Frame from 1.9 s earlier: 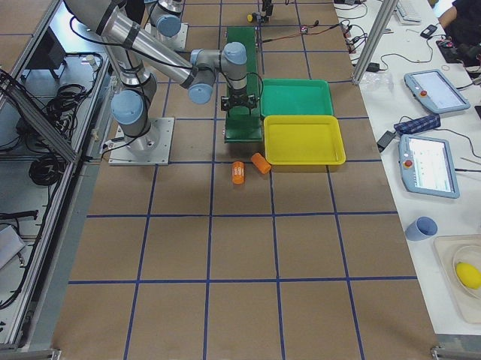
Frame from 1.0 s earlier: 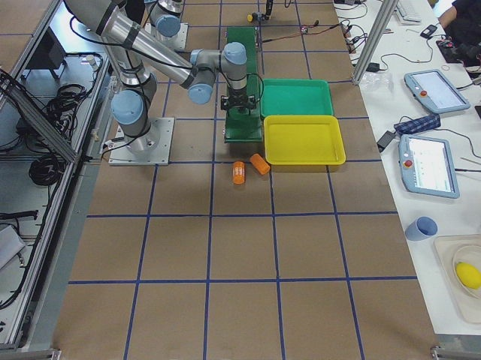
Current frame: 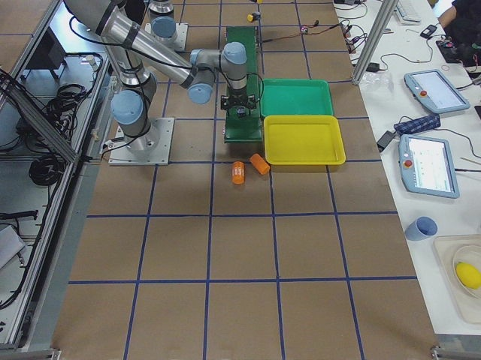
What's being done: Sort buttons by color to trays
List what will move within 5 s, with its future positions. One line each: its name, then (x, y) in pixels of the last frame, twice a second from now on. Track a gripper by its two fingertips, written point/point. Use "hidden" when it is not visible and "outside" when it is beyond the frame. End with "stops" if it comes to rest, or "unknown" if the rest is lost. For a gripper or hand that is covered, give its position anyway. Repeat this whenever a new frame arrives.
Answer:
green push button: (240, 111) (240, 113) (250, 110) (265, 103) (279, 97) (286, 97) (292, 96) stops
green push button: hidden hidden hidden hidden (241, 85) (241, 88) (241, 91) (241, 94) (241, 98) (241, 102) (241, 106)
robot's left gripper: (257, 3)/(254, 5) (249, 26)/(244, 26) (248, 36)/(242, 36) (244, 44)/(238, 43) (250, 40)/(239, 41) (261, 25)/(245, 27) (263, 9)/(248, 10) (267, 7)/(253, 9) (267, 15)/(253, 17) (267, 13)/(253, 14) (263, 17)/(250, 18)
robot's right gripper: (230, 116)/(249, 115) (230, 116)/(249, 116) (236, 117)/(245, 117) (249, 113)/(257, 113) (277, 98)/(285, 96) (290, 92)/(298, 91) (285, 91)/(302, 89) (280, 89)/(298, 87) (261, 101)/(280, 100) (239, 114)/(258, 113) (230, 118)/(249, 118)

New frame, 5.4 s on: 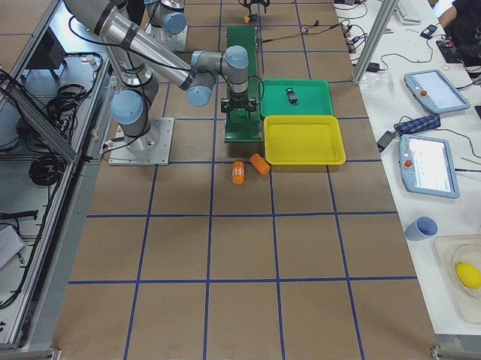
green push button: (241, 109) (241, 112) (242, 115) (256, 108) (270, 101) (277, 98) stops
yellow push button: (250, 18) (250, 18) (250, 19) (251, 19) (251, 19) (252, 20) (253, 20) (253, 15) (251, 7) (247, 16) (243, 28)
robot's left gripper: (263, 16)/(250, 17) (262, 15)/(248, 16) (257, 18)/(243, 18) (257, 19)/(243, 20) (258, 20)/(244, 21) (258, 22)/(247, 23) (257, 23)/(251, 24) (258, 18)/(251, 19) (255, 8)/(248, 9) (253, 20)/(245, 21) (247, 29)/(239, 30)
robot's right gripper: (230, 118)/(249, 118) (230, 118)/(248, 118) (230, 118)/(248, 118) (237, 119)/(246, 119) (261, 107)/(270, 107) (276, 98)/(284, 97) (274, 96)/(289, 95) (263, 97)/(283, 95) (241, 107)/(261, 106) (232, 111)/(251, 110) (229, 113)/(249, 112)

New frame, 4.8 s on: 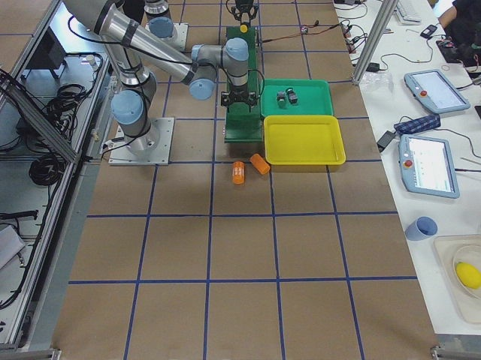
yellow push button: hidden hidden hidden hidden hidden (242, 107) (243, 110) (243, 113) (255, 112) (276, 109) (288, 122)
yellow push button: (244, 26) (241, 31) (238, 35) (239, 37) (239, 38) (239, 39) hidden hidden hidden hidden hidden
robot's left gripper: (248, 28)/(241, 29) (245, 31)/(237, 31) (244, 32)/(233, 33) (251, 21)/(236, 24) (259, 6)/(246, 12) outside/(250, 5) outside outside outside stops
robot's right gripper: (230, 112)/(249, 112) (229, 114)/(248, 114) (228, 115)/(248, 114) (229, 115)/(248, 114) (229, 115)/(248, 114) (229, 114)/(248, 114) (229, 114)/(249, 114) (230, 115)/(249, 114) (238, 115)/(246, 115) (267, 108)/(275, 107) (288, 116)/(297, 116)

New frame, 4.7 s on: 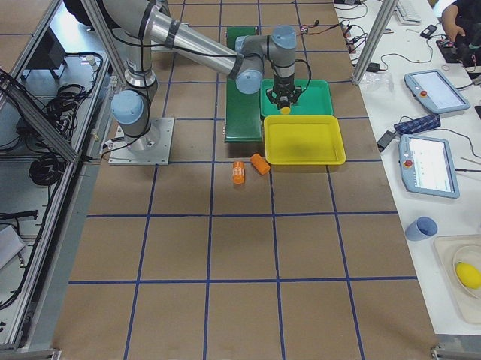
yellow push button: (285, 107) (290, 132) (289, 136) stops
robot's right gripper: (280, 109)/(289, 108) (289, 118)/(300, 118) (283, 116)/(304, 116) (264, 100)/(284, 100) (238, 95)/(258, 95) (235, 103)/(254, 102) (235, 111)/(254, 110) (233, 112)/(253, 111) stops

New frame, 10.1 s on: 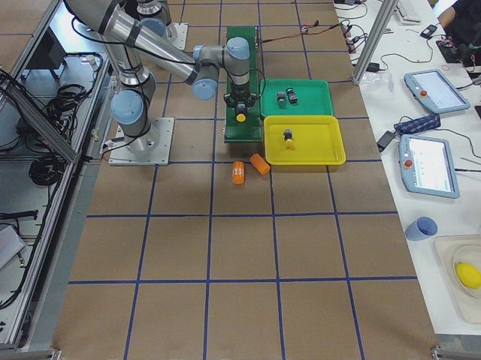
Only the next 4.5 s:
yellow push button: (240, 114) (268, 116) (295, 117) (302, 122) (303, 128) (305, 134) stops
robot's right gripper: (237, 113)/(246, 113) (260, 108)/(269, 107) (293, 115)/(302, 114) (303, 128)/(312, 127) (294, 123)/(314, 121) (279, 89)/(301, 89) (255, 55)/(277, 59) (244, 43)/(262, 52) (248, 38)/(258, 51) (251, 38)/(254, 53)

